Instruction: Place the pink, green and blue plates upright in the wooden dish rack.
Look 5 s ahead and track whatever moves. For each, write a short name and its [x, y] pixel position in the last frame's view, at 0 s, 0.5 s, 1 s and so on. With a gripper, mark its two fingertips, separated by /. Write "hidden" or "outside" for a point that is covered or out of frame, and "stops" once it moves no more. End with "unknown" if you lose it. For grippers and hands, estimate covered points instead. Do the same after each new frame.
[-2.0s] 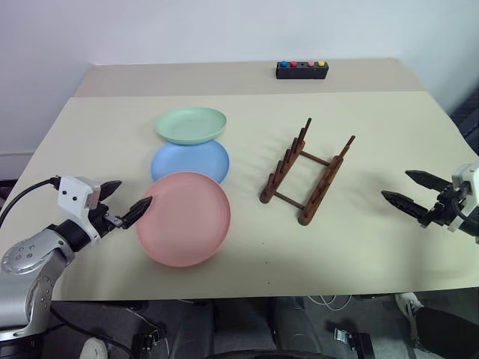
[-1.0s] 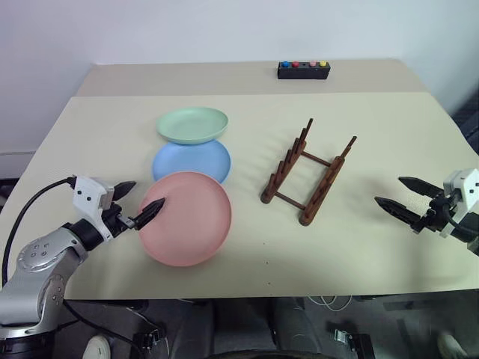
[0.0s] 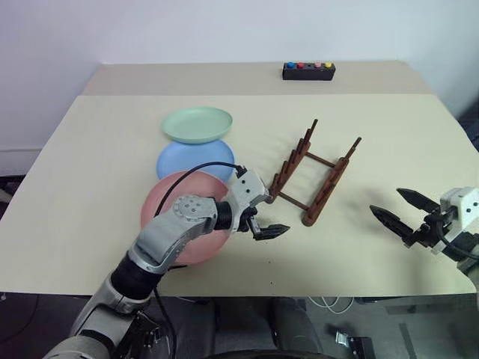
wooden dish rack: [310, 175] [310, 175] [311, 169] [311, 161] [313, 161] [316, 161] [319, 162] [328, 173] stops
left gripper: [274, 196]/[290, 227] [280, 193]/[297, 223] [280, 184]/[297, 211] [276, 173]/[293, 196] [282, 181]/[295, 202] [286, 185]/[295, 199] [287, 188]/[295, 197] [282, 195]/[286, 204] [281, 190]/[285, 208] [280, 184]/[284, 206] [278, 185]/[280, 191]
right gripper: [396, 188]/[369, 206] [387, 195]/[360, 210] [383, 197]/[356, 212] [384, 199]/[356, 214] [380, 197]/[353, 213] [377, 197]/[350, 213] [373, 197]/[347, 212] [368, 205]/[343, 223] [367, 208]/[342, 227] [364, 209]/[345, 225] [358, 213]/[353, 218]

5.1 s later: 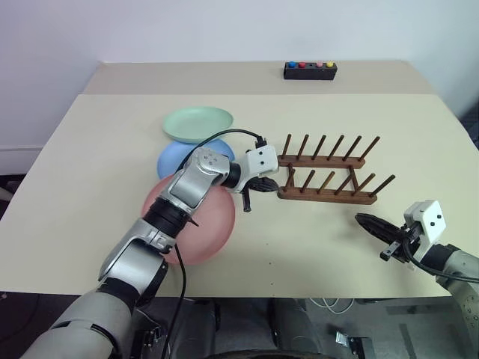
wooden dish rack: [330, 172] [330, 171] [329, 170] [327, 166] [326, 159] [326, 155] stops
pink plate: [188, 217] [188, 217] [188, 217] [188, 217] [188, 217] [188, 217] [188, 217] [188, 217] [188, 217] [188, 219] [191, 230]
left gripper: [278, 185]/[279, 188] [283, 190]/[284, 194] [291, 197]/[292, 201] [294, 198]/[295, 202] [288, 187]/[289, 191] [282, 180]/[285, 184] [271, 171]/[276, 179] [214, 153]/[232, 179] [125, 191]/[153, 206] [143, 211]/[165, 221] [153, 214]/[159, 215]
right gripper: [357, 214]/[355, 217] [360, 208]/[358, 211] [362, 202]/[360, 205] [361, 194]/[359, 197] [357, 187]/[356, 190] [354, 183]/[352, 185] [352, 182]/[350, 185] [342, 187]/[337, 197] [329, 182]/[314, 212] [323, 180]/[310, 210] [323, 181]/[310, 211]

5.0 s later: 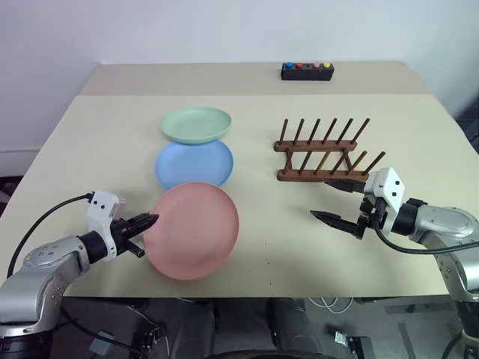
pink plate: [191, 230] [189, 182] [217, 82] [254, 101] [257, 100] [264, 87] [334, 57] [379, 62] [380, 92] [384, 105] [385, 115]
left gripper: [153, 214]/[159, 215] [144, 161]/[150, 162] [161, 68]/[166, 68] [201, 85]/[207, 85] [204, 86]/[210, 86] [169, 59]/[192, 53] [168, 91]/[200, 99] [194, 135]/[223, 157] [214, 154]/[239, 177] [222, 164]/[246, 188] [224, 167]/[247, 191]
right gripper: [323, 181]/[310, 211] [321, 162]/[306, 196] [278, 138]/[270, 178] [254, 135]/[254, 169] [254, 146]/[258, 164] [260, 140]/[266, 149] [328, 97]/[320, 104] [376, 83]/[362, 87] [385, 99]/[375, 101] [394, 104]/[387, 104] [400, 106]/[394, 106]

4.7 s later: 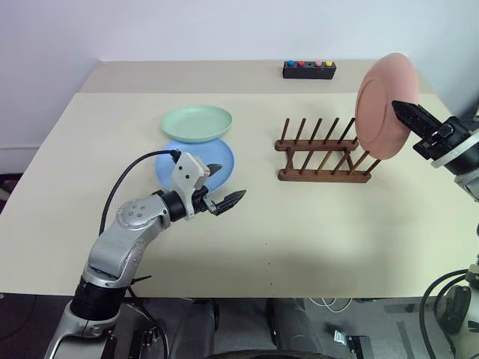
pink plate: [386, 106] [385, 120] [382, 131] stops
green plate: [198, 124] [198, 124] [198, 124] [198, 124] [198, 124] [198, 124] [199, 122] [206, 109] [232, 80] [267, 71] [271, 70]
left gripper: [222, 166]/[246, 190] [225, 168]/[248, 192] [225, 168]/[249, 193] [170, 147]/[199, 160] [143, 138]/[173, 139] [150, 130]/[173, 122] [162, 125]/[172, 118] [167, 114]/[171, 112] [183, 80]/[187, 77] [211, 66]/[216, 64] [210, 72]/[217, 70]
right gripper: [399, 101]/[392, 101] [401, 110]/[394, 110] [416, 101]/[403, 99] [353, 98]/[338, 122] [295, 123]/[284, 155] [275, 146]/[266, 175] [276, 153]/[268, 181] [276, 150]/[267, 179] [265, 127]/[258, 156] [252, 121]/[251, 146] [256, 127]/[259, 135]

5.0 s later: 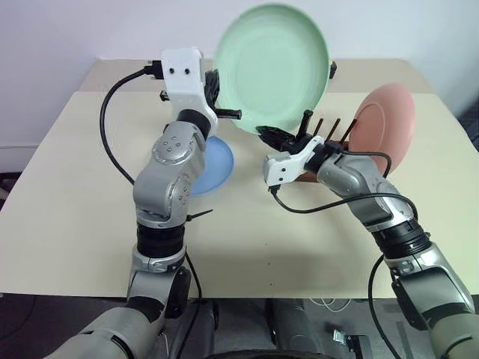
green plate: [271, 70] [272, 70] [322, 46] [349, 67] [351, 94] [352, 96] [349, 93] [348, 101] [347, 118] [345, 129] [345, 129]
left gripper: [210, 72]/[217, 70] [158, 49]/[196, 31] [160, 99]/[197, 94] [194, 138]/[225, 153] [218, 155]/[243, 178] [223, 160]/[248, 183] [225, 161]/[249, 184] [226, 162]/[250, 185] [227, 162]/[251, 186] [228, 162]/[252, 186] [187, 147]/[216, 161]
right gripper: [256, 127]/[259, 135] [257, 126]/[260, 135] [316, 83]/[305, 90] [353, 79]/[343, 81] [360, 94]/[351, 94] [363, 92]/[355, 92] [362, 85]/[355, 85] [363, 89]/[356, 89] [366, 96]/[358, 95] [376, 88]/[362, 88] [348, 97]/[332, 114]

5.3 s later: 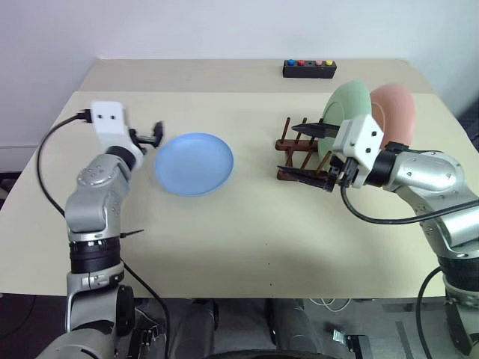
blue plate: [195, 165] [195, 165] [195, 159] [210, 137] [244, 105] [269, 82] [276, 70] [282, 58] [291, 54] [304, 79] [308, 90]
left gripper: [126, 124]/[161, 122] [133, 152]/[157, 149] [154, 155]/[166, 153] [169, 128]/[173, 126] [195, 94]/[200, 92] [216, 68]/[222, 66] [203, 91]/[218, 92] [189, 115]/[215, 118] [189, 139]/[222, 149] [225, 160]/[249, 184] [228, 162]/[251, 187]
right gripper: [291, 127]/[277, 166] [282, 139]/[271, 178] [279, 145]/[270, 184] [273, 141]/[267, 177] [261, 130]/[257, 162] [250, 129]/[250, 146] [263, 107]/[259, 117] [275, 85]/[269, 89] [290, 70]/[281, 69] [307, 80]/[299, 80] [312, 85]/[305, 84]

